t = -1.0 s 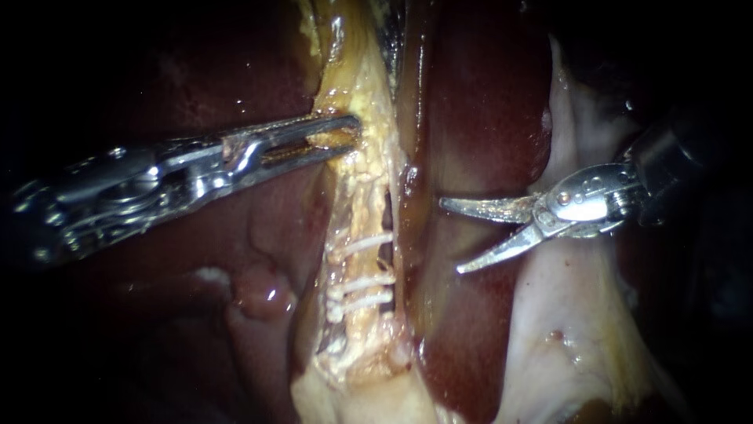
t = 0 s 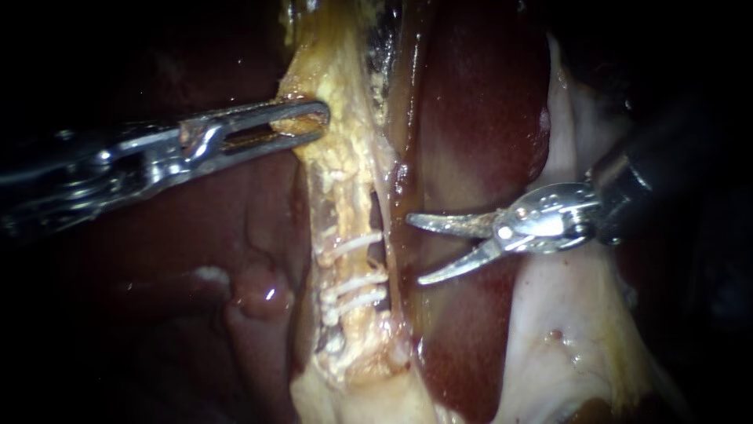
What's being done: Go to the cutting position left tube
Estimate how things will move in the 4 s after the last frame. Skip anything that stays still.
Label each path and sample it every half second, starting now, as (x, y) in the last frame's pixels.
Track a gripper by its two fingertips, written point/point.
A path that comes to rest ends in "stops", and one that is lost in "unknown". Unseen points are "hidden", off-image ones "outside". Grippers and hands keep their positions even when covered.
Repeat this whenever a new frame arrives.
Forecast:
yellowish duct tissue with white clips: (344, 206) (333, 204) (326, 203) (325, 204) (324, 203) (322, 201) stops
left gripper: (328, 108)/(326, 130) (309, 106)/(306, 130) (298, 106)/(295, 132) (298, 106)/(295, 131) (297, 102)/(294, 127) (296, 97)/(293, 122) (296, 91)/(292, 116) stops
right gripper: (408, 219)/(419, 281) (374, 242)/(388, 296) (353, 252)/(364, 302) (349, 252)/(354, 300) (334, 261)/(339, 306) (304, 267)/(318, 310) (273, 274)/(297, 315) (256, 272)/(281, 309) (248, 266)/(269, 299)

